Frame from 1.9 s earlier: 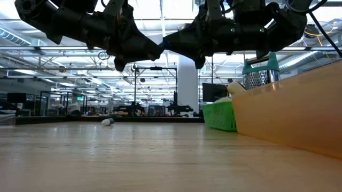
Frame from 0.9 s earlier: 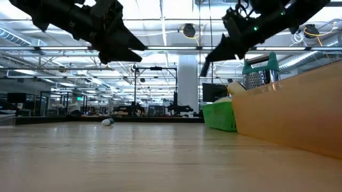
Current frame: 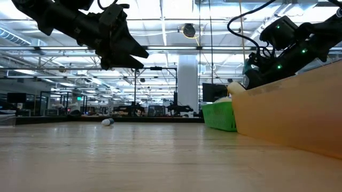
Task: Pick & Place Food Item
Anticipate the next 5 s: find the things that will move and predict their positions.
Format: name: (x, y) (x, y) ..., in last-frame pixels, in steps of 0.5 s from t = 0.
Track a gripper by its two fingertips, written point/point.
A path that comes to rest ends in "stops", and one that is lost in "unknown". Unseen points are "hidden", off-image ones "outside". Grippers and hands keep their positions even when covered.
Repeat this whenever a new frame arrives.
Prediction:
white and blue marker: (108, 122) (108, 122) (108, 122) (108, 122) (108, 122) (111, 122) (113, 122) (147, 95) (166, 59) (170, 47) (171, 46)
robot's left gripper: (144, 66)/(148, 56) (143, 66)/(148, 56) (119, 93)/(128, 88) (99, 109)/(113, 107) (99, 124)/(113, 124) (102, 123)/(109, 124) (108, 122)/(111, 123) (144, 105)/(146, 103) (165, 61)/(165, 55) (172, 48)/(172, 40) (171, 50)/(172, 42)
robot's right gripper: (240, 101)/(243, 101) (235, 95)/(238, 95) (230, 88)/(234, 89) (231, 88)/(234, 89) (229, 87)/(232, 88) (229, 87)/(232, 88) (228, 87)/(231, 89) (219, 67)/(220, 70) (219, 40)/(214, 42) (175, 46)/(170, 44) (168, 58)/(164, 55)

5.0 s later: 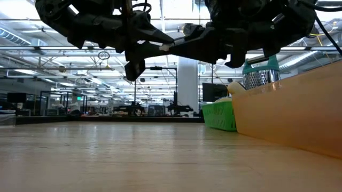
robot's left gripper: (171, 50)/(172, 42) (171, 51)/(172, 43) (167, 51)/(167, 35) (164, 33)/(163, 18) (133, 30)/(131, 20) (120, 40)/(119, 29) (120, 40)/(119, 28) (118, 37)/(116, 26) (99, 39)/(97, 30) (95, 47)/(93, 39) (89, 50)/(87, 42)
robot's right gripper: (168, 58)/(164, 55) (167, 57)/(165, 56) (167, 53)/(166, 53) (183, 52)/(183, 53) (226, 79)/(228, 79) (236, 91)/(240, 92) (232, 76)/(237, 79) (231, 73)/(235, 77) (237, 57)/(238, 62) (248, 51)/(248, 57) (260, 37)/(257, 45)

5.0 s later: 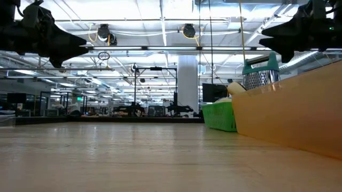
robot's right gripper: (260, 37)/(257, 45) (260, 47)/(258, 54) (261, 52)/(256, 59) (262, 64)/(257, 69) stops

